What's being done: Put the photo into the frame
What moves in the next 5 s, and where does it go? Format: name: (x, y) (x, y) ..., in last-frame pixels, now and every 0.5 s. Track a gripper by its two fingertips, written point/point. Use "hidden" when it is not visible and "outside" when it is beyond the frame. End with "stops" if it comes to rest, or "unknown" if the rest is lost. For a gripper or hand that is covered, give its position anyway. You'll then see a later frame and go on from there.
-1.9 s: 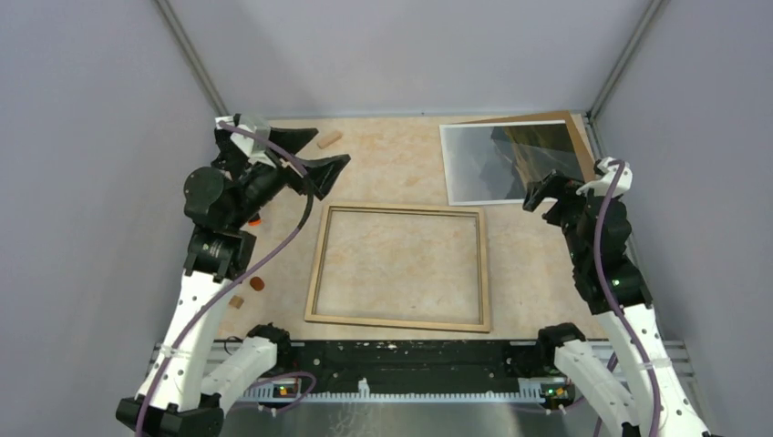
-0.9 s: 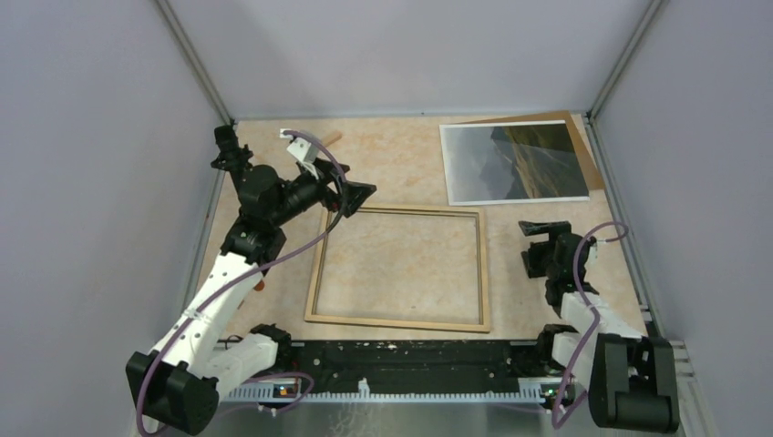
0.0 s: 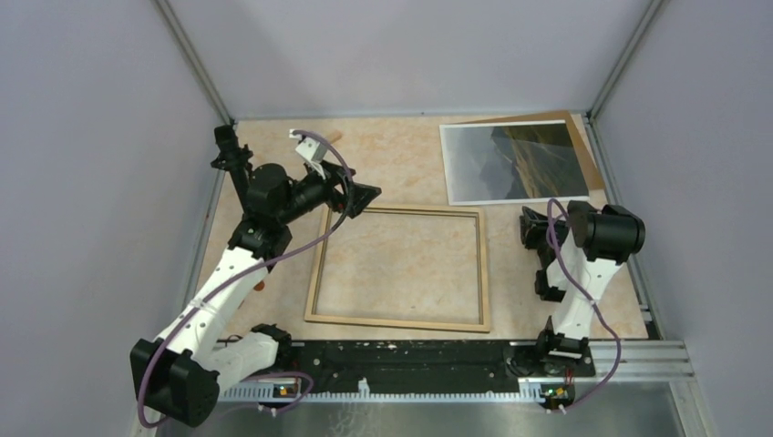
clear glazing sheet: (516, 162) (516, 162) (480, 170) (453, 182) (439, 192) (435, 196) (431, 199) (416, 226) (409, 243) (407, 249) (405, 253)
robot's left gripper: (356, 171)/(380, 188) (358, 174)/(381, 190) (354, 174)/(378, 186) (360, 223)/(377, 204) (387, 231)/(390, 214) (393, 219)/(393, 215) (386, 218)/(386, 218) (363, 219)/(363, 219) (348, 238)/(348, 238) (347, 248)/(347, 248) (345, 250)/(345, 250)
robot's right gripper: (526, 209)/(524, 216) (531, 199)/(531, 199) (493, 188)/(493, 188) (479, 200)/(479, 200) (471, 203)/(471, 203) (471, 207)/(471, 207) (468, 209)/(486, 234) (485, 226)/(516, 238) (484, 211)/(497, 226) (480, 206)/(487, 217) (478, 222)/(484, 233)

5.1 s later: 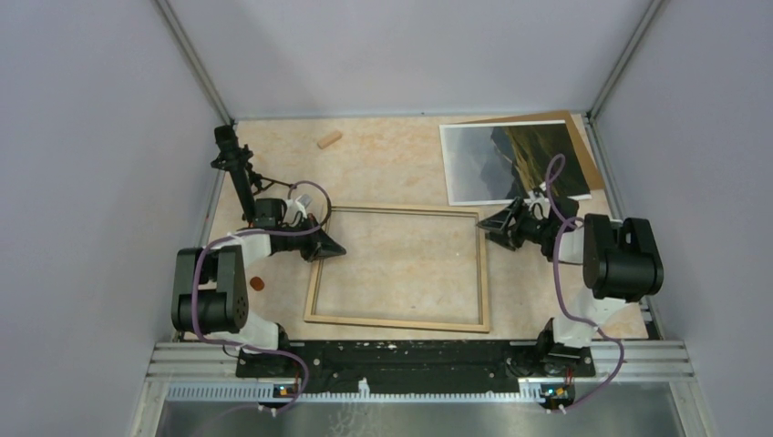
robot's left gripper: (345, 250)/(345, 250) (345, 251)/(345, 251) (338, 251)/(344, 245) (318, 264)/(338, 246) (297, 254)/(321, 235) (295, 230)/(320, 217) (305, 226)/(329, 215) (333, 241)/(353, 230) (328, 221)/(350, 214) stops
robot's right gripper: (478, 223)/(484, 233) (475, 218)/(481, 226) (472, 236)/(472, 236) (468, 249)/(468, 249) (466, 258)/(466, 258) (465, 267)/(465, 267) (464, 267)/(464, 267) (462, 244)/(470, 251) (454, 226)/(463, 230) (442, 221)/(459, 222) (444, 207)/(449, 210)

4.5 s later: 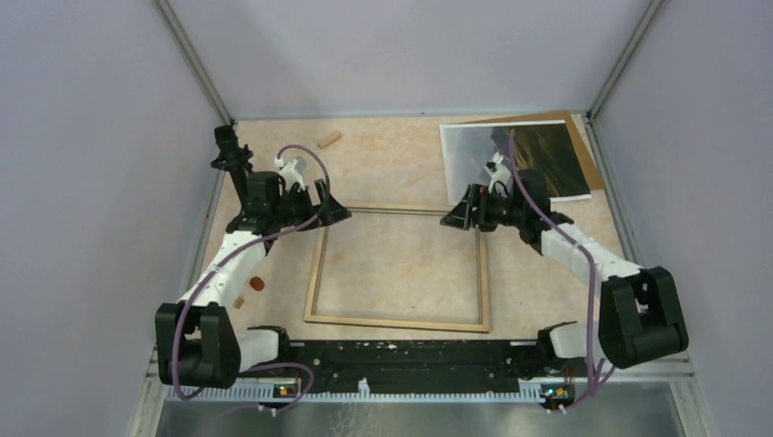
robot's right gripper: (442, 220)/(459, 221) (445, 208)/(449, 210) (451, 239)/(451, 239) (455, 257)/(455, 257) (456, 267)/(456, 267) (458, 280)/(458, 280) (461, 282)/(461, 282) stops

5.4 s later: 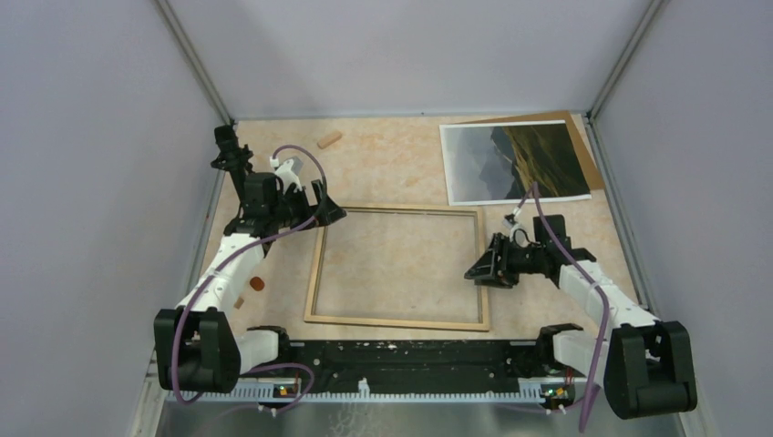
landscape photo: (513, 162) (513, 162) (513, 162) (513, 162) (513, 162) (512, 161) (510, 161) (519, 158) (563, 152) (497, 213) (441, 258)
robot's left gripper: (320, 217)/(344, 212) (322, 218)/(345, 214) (326, 220)/(348, 215) (335, 224)/(356, 221) (349, 233)/(369, 232) (349, 233)/(369, 232) (348, 233)/(369, 231) (345, 232)/(366, 230) (332, 224)/(355, 220) (298, 186)/(326, 175) (256, 188)/(288, 168)
robot's right gripper: (465, 275)/(474, 281) (463, 269)/(493, 278) (482, 229)/(510, 243) (552, 187)/(565, 213) (575, 183)/(582, 206) (579, 178)/(579, 186) (569, 164)/(570, 172) (571, 164)/(571, 164) (576, 100)/(576, 100) (440, 197)/(440, 197) (390, 256)/(390, 256)

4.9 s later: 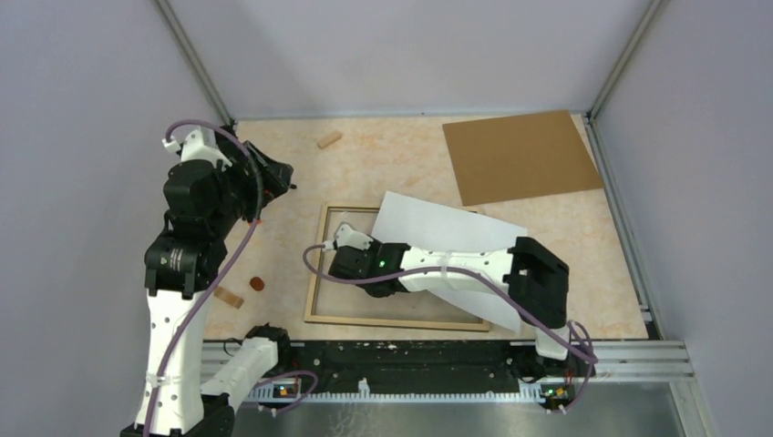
landscape photo: (446, 258) (414, 254) (401, 254) (401, 257) (401, 258) (405, 259) stops
robot's left gripper: (257, 186)/(289, 166) (253, 190)/(287, 172) (255, 190)/(290, 175) (257, 189)/(292, 175) (258, 189)/(293, 175) (260, 189)/(295, 175) (262, 189)/(297, 176) (262, 189)/(297, 176) (265, 190)/(300, 177) (267, 190)/(301, 177) (280, 189)/(314, 181)
robot's right gripper: (395, 252)/(395, 252) (359, 261)/(359, 261) (344, 266)/(344, 266) (348, 270)/(348, 270) (348, 272)/(348, 272) (353, 276)/(353, 276) (357, 270)/(357, 270) (354, 277)/(364, 254) (354, 296)/(369, 265) (350, 302)/(363, 270) (361, 292)/(381, 262)

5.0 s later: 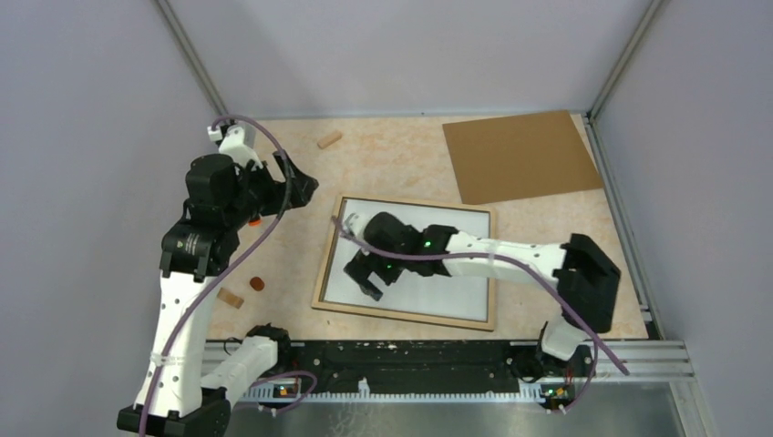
brown backing board: (521, 157) (521, 157) (521, 157) (521, 157) (521, 157) (521, 157) (522, 158) (525, 158) (514, 154) (496, 158) (483, 163)
robot's left gripper: (281, 189)/(315, 181) (333, 204)/(357, 203) (390, 220)/(412, 214) (441, 194)/(466, 188) (449, 187)/(473, 180) (454, 186)/(477, 175) (463, 185)/(481, 170) (464, 182)/(480, 168) (473, 171)/(481, 163) (466, 180)/(467, 180) (441, 181)/(441, 181)
robot's right gripper: (364, 288)/(384, 259) (496, 192)/(526, 205) (535, 149)/(560, 167) (546, 139)/(574, 151) (562, 145)/(591, 155) (566, 152)/(595, 162) (564, 154)/(592, 165) (566, 159)/(593, 171) (560, 162)/(586, 175) (545, 170)/(571, 185) (465, 177)/(500, 169)

